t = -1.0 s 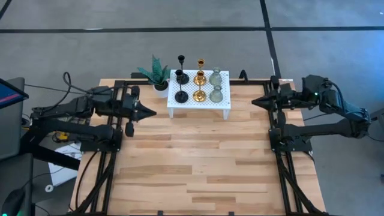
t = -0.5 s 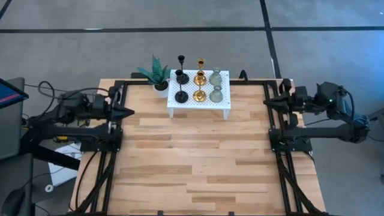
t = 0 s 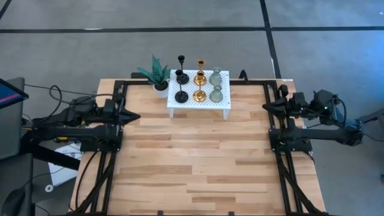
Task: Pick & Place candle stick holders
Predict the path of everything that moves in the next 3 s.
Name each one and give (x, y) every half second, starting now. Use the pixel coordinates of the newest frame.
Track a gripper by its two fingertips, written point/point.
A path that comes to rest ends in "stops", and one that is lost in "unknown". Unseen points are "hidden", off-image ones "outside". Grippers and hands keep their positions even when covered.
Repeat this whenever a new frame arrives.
robot's left gripper: (139, 115)/(139, 116) (151, 123)/(151, 123) (156, 129)/(156, 129) stops
robot's right gripper: (262, 106)/(262, 106) (251, 111)/(251, 111) (243, 118)/(243, 118) (238, 125)/(238, 125) stops

